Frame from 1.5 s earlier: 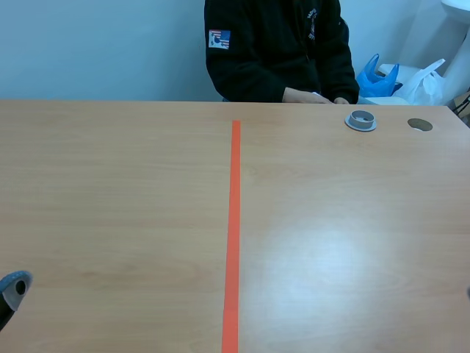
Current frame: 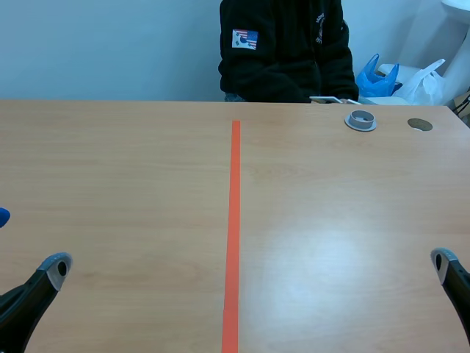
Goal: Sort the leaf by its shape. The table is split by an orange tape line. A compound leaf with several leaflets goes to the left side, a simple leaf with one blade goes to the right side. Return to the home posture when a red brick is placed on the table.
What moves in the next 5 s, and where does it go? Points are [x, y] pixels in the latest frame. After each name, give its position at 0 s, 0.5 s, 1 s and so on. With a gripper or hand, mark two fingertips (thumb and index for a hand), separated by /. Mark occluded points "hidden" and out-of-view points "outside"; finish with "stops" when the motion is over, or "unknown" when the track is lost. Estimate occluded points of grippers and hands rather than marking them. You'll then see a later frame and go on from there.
white card with narrow grass spike: [326, 101] [294, 127] [262, 153] [231, 179] [233, 179] [233, 179] [233, 179] [233, 179] [236, 179] [237, 181] [238, 183]
hand on the left: [323, 101]/[323, 107] [299, 128]/[288, 136] [275, 155]/[253, 164] [250, 182]/[217, 193] [250, 140]/[210, 146] [256, 118]/[242, 130] [271, 111]/[263, 121] [287, 105]/[283, 112] [294, 102]/[292, 109] stops
hand on the right: [340, 103]/[347, 107] [338, 103]/[345, 107] [336, 104]/[342, 108] stops
robot's left gripper: [7, 220]/[62, 255] outside/[52, 271] [28, 238]/[81, 276] [45, 234]/[98, 276] [40, 220]/[94, 255] [77, 213]/[127, 250] [142, 201]/[185, 233] [206, 174]/[248, 203] [221, 170]/[253, 190] [240, 165]/[266, 178] [244, 165]/[247, 167]
robot's right gripper: [446, 252]/outside [444, 256]/outside [414, 245]/outside [376, 253]/[446, 215] [377, 253]/[447, 215] [377, 253]/[447, 215] [377, 253]/[447, 215] [377, 253]/[447, 215] [377, 250]/[447, 212] stops

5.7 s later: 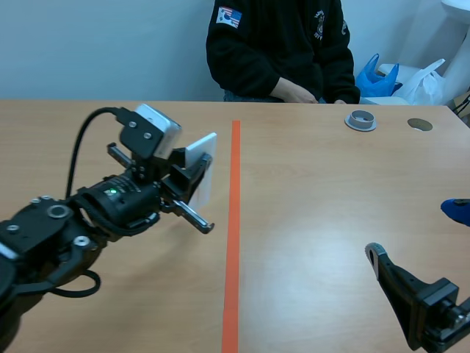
white card with narrow grass spike: [199, 176] [82, 188] [5, 195] [10, 195] [17, 196] stops
white card with ginkgo leaf: hidden hidden [334, 104] [334, 100] [332, 97] [330, 95] [321, 109] [282, 184] [244, 260] [228, 288] [228, 288]
hand on the left: [315, 99]/[316, 105] [316, 98]/[319, 105] [317, 98]/[321, 104] [318, 98]/[323, 104] [318, 96]/[324, 104] [316, 94]/[323, 103] [309, 105]/[312, 116] [285, 176]/[264, 187] [261, 247]/[216, 258] [262, 234]/[202, 249] [295, 149]/[239, 171]
robot's left gripper: [202, 157]/[203, 158] [39, 126]/[39, 126] outside outside/[0, 169] outside/[18, 132] [7, 144]/[69, 162] [25, 219]/[88, 241] [31, 229]/[92, 249] [30, 229]/[92, 249] [38, 231]/[98, 256] [62, 248]/[107, 292]

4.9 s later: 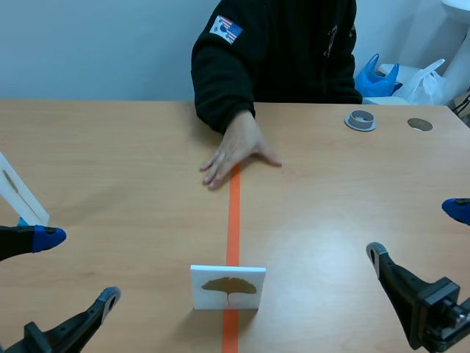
white card with ginkgo leaf: [228, 288] [228, 288] [228, 288] [228, 288] [228, 285] [228, 282] [189, 262] [95, 227] [33, 228] [24, 243] [31, 254]
white card with maple leaf: hidden hidden hidden hidden hidden hidden [410, 93] [369, 103] hidden [343, 104] [342, 104]
hand on the left: [281, 165]/[211, 188] [350, 88]/[353, 103] outside outside outside outside [338, 97]/[336, 105] [331, 98]/[329, 105] [335, 101]/[332, 106] [334, 98]/[332, 106] [330, 101]/[328, 107]
hand on the right: outside outside [452, 90]/[456, 95] [418, 99]/[424, 103] [403, 98]/[410, 101] [415, 87]/[422, 88] [402, 87]/[410, 89] [361, 102]/[368, 105] [346, 103]/[353, 107] [336, 99]/[343, 104] [337, 100]/[345, 104]
robot's left gripper: [65, 243]/[113, 288] [101, 276]/[135, 321] [153, 270]/[183, 316] [194, 270]/[224, 316] [212, 279]/[238, 318] [223, 294]/[223, 294] [213, 268]/[213, 268] [85, 222]/[85, 222] [29, 237]/[29, 237] [23, 257]/[23, 257] outside/[37, 242]

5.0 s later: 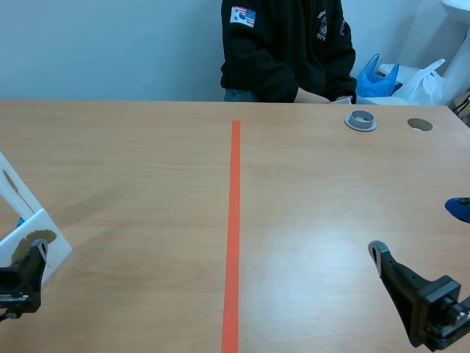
white card with maple leaf: [342, 104] [345, 101] [315, 123] [246, 182] [231, 237] [231, 237] [231, 237] [231, 237] [232, 236] [231, 236] [225, 237]
hand on the left: [330, 101]/[328, 107] [334, 96]/[336, 105] [308, 117]/[304, 131] [252, 176]/[228, 196] [250, 229]/[208, 237] [285, 171]/[260, 178] [319, 113]/[313, 120] [330, 102]/[327, 108] [334, 102]/[332, 109] [338, 102]/[336, 109] outside
hand on the right: [337, 100]/[345, 104] outside outside outside outside outside [333, 104]/[343, 107] [357, 104]/[366, 107] [386, 105]/[395, 107] [412, 106]/[422, 107] [427, 105]/[438, 105]
robot's left gripper: outside/[37, 242] outside/[55, 222] [68, 226]/[127, 264] [102, 243]/[161, 287] [99, 242]/[157, 288] [106, 238]/[161, 279] [145, 244]/[192, 279] [198, 232]/[242, 264] [223, 233]/[248, 250] [236, 241]/[236, 241] [228, 247]/[229, 248]

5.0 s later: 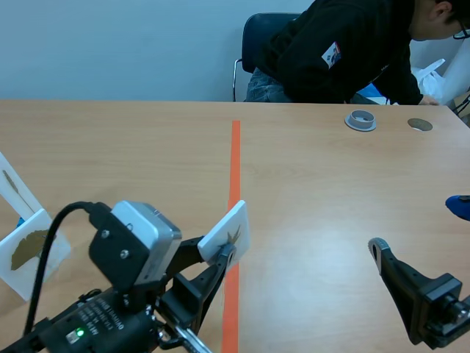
white card with maple leaf: [225, 237] [168, 252] [117, 266] [91, 271] [79, 273] stops
white card with fern leaf: hidden hidden [383, 102] hidden hidden hidden [343, 63] [237, 193] [234, 221] stops
hand on the left: outside outside [332, 99]/[330, 106] [341, 99]/[342, 106] [345, 96]/[347, 103] [344, 85]/[346, 94] [344, 74]/[344, 85] [248, 202]/[220, 213] [264, 189]/[236, 202] [320, 80]/[318, 89] [336, 102]/[332, 108]
hand on the right: [427, 105]/[438, 105] [403, 101]/[413, 104] [380, 99]/[388, 103] [358, 100]/[367, 105] [346, 100]/[355, 106] [334, 99]/[345, 105] [322, 99]/[334, 105] [326, 103]/[331, 107] outside [324, 101]/[331, 106] [329, 96]/[338, 105]
robot's left gripper: [228, 247]/[229, 248] [184, 297]/[184, 298] [117, 276]/[118, 276] [86, 278]/[87, 278] [54, 265]/[99, 265] [59, 207]/[130, 214] [90, 246]/[153, 289] [93, 250]/[155, 295] stops
robot's right gripper: [380, 242]/[452, 206] [380, 242]/[452, 206] [380, 241]/[452, 204] [380, 241]/[452, 204] [380, 241]/[452, 204] [380, 241]/[452, 204] [380, 241]/[452, 204] [380, 241]/[452, 204] [377, 243]/[447, 205] [349, 226]/[404, 186] [268, 235]/[311, 196]

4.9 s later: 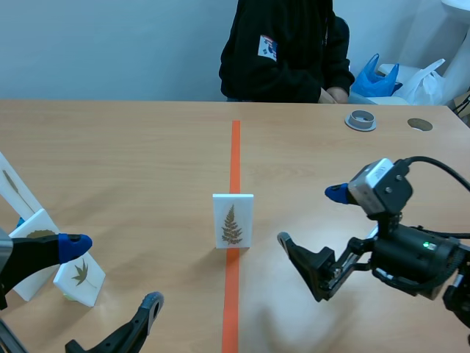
white card with fern leaf: [234, 221] [234, 221] [233, 222] [231, 226] [239, 197] [341, 174] [431, 192] [448, 217] [447, 226] stops
white card with pink brick: hidden hidden hidden hidden hidden hidden hidden [380, 85] [358, 94] [331, 96] [312, 65]
hand on the left: [337, 102]/[333, 108] [330, 103]/[328, 110] outside outside outside outside [336, 102]/[333, 109] [326, 103]/[321, 108] [326, 102]/[321, 107] [324, 95]/[322, 100] [303, 68]/[313, 73]
hand on the right: [328, 95]/[337, 104] [332, 101]/[342, 107] outside outside outside outside [350, 88]/[358, 91] [367, 82]/[385, 85] [349, 89]/[368, 93] [324, 98]/[340, 103] [313, 103]/[322, 105]
robot's right gripper: [281, 235]/[325, 196] [221, 231]/[265, 194] [203, 241]/[237, 211] [226, 231]/[235, 223] [229, 201]/[231, 198] [333, 171]/[336, 169] [442, 184]/[446, 184] [451, 218]/[454, 218] [449, 223]/[463, 225] [461, 191]/outside outside

